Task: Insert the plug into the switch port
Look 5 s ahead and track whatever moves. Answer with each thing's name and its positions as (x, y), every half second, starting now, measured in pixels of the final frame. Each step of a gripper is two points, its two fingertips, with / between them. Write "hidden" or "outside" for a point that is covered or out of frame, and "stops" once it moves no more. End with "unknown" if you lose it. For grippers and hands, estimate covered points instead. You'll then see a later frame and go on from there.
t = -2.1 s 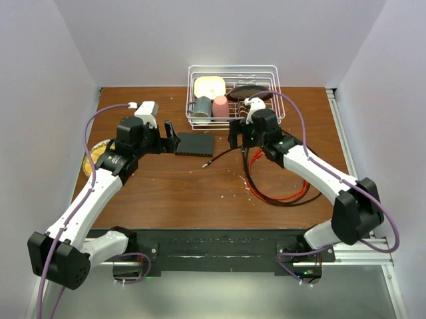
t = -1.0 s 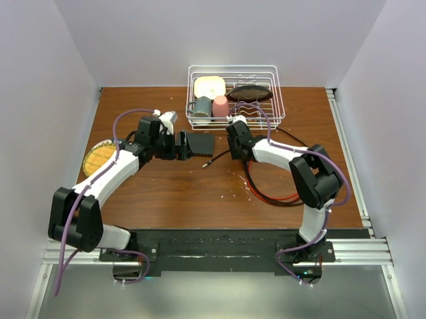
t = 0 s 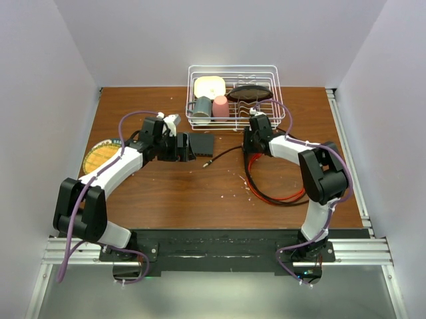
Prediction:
black network cable: (282, 169) (281, 168) (282, 169) (282, 169) (282, 170) (282, 169) (274, 169) (269, 169) (268, 168) stops
robot's left gripper: (177, 157)/(195, 158) (176, 157)/(195, 158) (177, 157)/(195, 157) (177, 157)/(195, 157) (177, 158)/(195, 158) (178, 151)/(196, 150) (202, 142)/(213, 140) (212, 144)/(219, 143) (220, 144)/(221, 144) (212, 145)/(213, 145) (207, 145)/(209, 145)
robot's right gripper: (244, 148)/(249, 148) (247, 149)/(247, 149) (243, 146)/(250, 146) (243, 150)/(250, 151) (244, 148)/(244, 148) (245, 148)/(245, 148) (225, 158)/(225, 158) (219, 159)/(219, 159) (218, 159)/(219, 158) (211, 150)/(226, 141) (208, 157)/(215, 153)

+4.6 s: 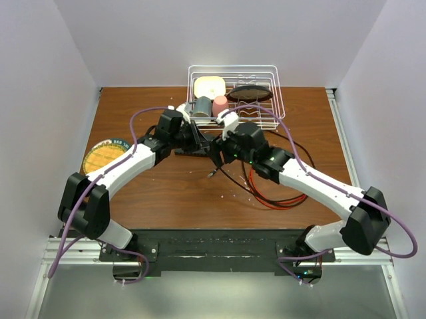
robot's left gripper: (209, 145)/(210, 145) (208, 145)/(209, 145) (208, 145)/(210, 144) (206, 144)/(210, 143) (185, 138)/(202, 134) (195, 140)/(206, 141) (201, 141)/(204, 142) (199, 137)/(199, 137) stops
robot's right gripper: (208, 154)/(220, 145) (210, 155)/(216, 152) (207, 155)/(212, 152) (208, 156)/(208, 156) (205, 164)/(205, 164) (204, 159)/(204, 159) (203, 158)/(203, 158) (202, 149)/(215, 138) (198, 152)/(209, 144) (200, 153)/(206, 148) (201, 152)/(201, 152)

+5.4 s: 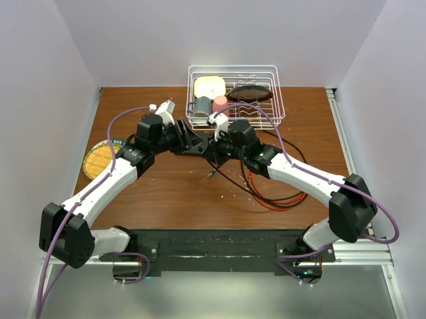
black network switch: (195, 144) (195, 144) (195, 144) (195, 144) (195, 144) (195, 145) (198, 152) (199, 162) (197, 168) (201, 164) (199, 164)
black network cable: (261, 166) (264, 171) (267, 172) (266, 172) (263, 168) (262, 164) (261, 164) (260, 161) (259, 154) (258, 159) (262, 164)
robot's left gripper: (193, 142)/(203, 140) (179, 147)/(197, 143) (168, 148)/(189, 145) (158, 148)/(180, 145) (167, 143)/(186, 139) (176, 145)/(192, 141) (178, 157)/(190, 155) (185, 178)/(197, 176) (190, 189)/(202, 188) (188, 171)/(202, 171) (179, 155)/(196, 155)
robot's right gripper: (203, 154)/(203, 154) (215, 163)/(215, 163) (227, 161)/(227, 161) (222, 157)/(222, 157) (221, 145)/(221, 145) (216, 146)/(216, 146) (214, 150)/(214, 150) (211, 148)/(211, 148) (196, 148)/(196, 148) (205, 149)/(205, 149) (218, 160)/(218, 160)

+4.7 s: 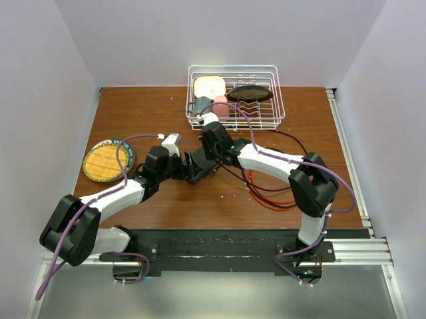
black network switch: (201, 164) (198, 164) (195, 163) (193, 161) stops
black network cable: (258, 159) (264, 167) (262, 167) (262, 168) (260, 169) (257, 171) (256, 172) (257, 171) stops
robot's left gripper: (186, 168)/(201, 169) (176, 153)/(193, 152) (180, 160)/(195, 158) (176, 162)/(192, 161) (176, 159)/(191, 158) (176, 159)/(191, 158) (176, 159)/(191, 158) (176, 159)/(191, 157) (175, 158)/(191, 157) (176, 158)/(191, 157) (178, 161)/(191, 160)
robot's right gripper: (208, 151)/(208, 151) (223, 158)/(223, 158) (220, 163)/(220, 163) (214, 161)/(214, 161) (211, 166)/(211, 166) (201, 187)/(201, 187) (204, 189)/(204, 189) (207, 187)/(207, 187) stops

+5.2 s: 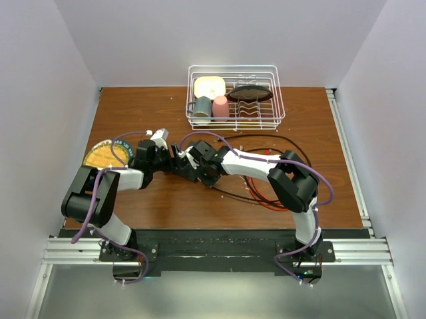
robot's left gripper: (178, 163)/(189, 162) (178, 163)/(189, 162) (180, 162)/(191, 161) (180, 161)/(191, 161) (180, 160)/(190, 160) (179, 160)/(189, 159) (180, 160)/(189, 160) (180, 160)/(188, 160) (181, 161)/(188, 160) (182, 161)/(189, 161) (186, 159)/(193, 159)

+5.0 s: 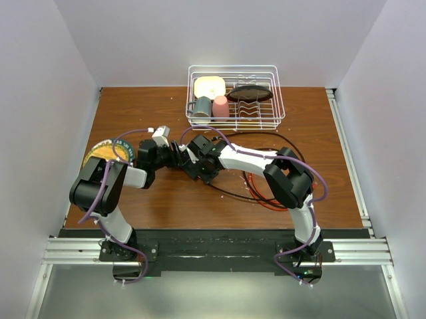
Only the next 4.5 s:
black network switch: (192, 159) (191, 161) (188, 163) (185, 164) (186, 165) (187, 165) (188, 165) stops
robot's left gripper: (186, 159)/(193, 159) (184, 163)/(191, 162) (177, 167)/(190, 165) (171, 170)/(185, 167) (171, 171)/(186, 169) (172, 172)/(187, 170) (174, 173)/(188, 171) (174, 173)/(188, 171) (174, 172)/(188, 170) (187, 154)/(198, 152)
robot's right gripper: (205, 180)/(205, 180) (205, 181)/(205, 181) (201, 184)/(204, 180) (198, 170)/(212, 158) (214, 131)/(232, 124) (230, 134)/(245, 131) (233, 148)/(244, 147) (236, 154)/(244, 154) (238, 156)/(238, 156) (220, 164)/(221, 163)

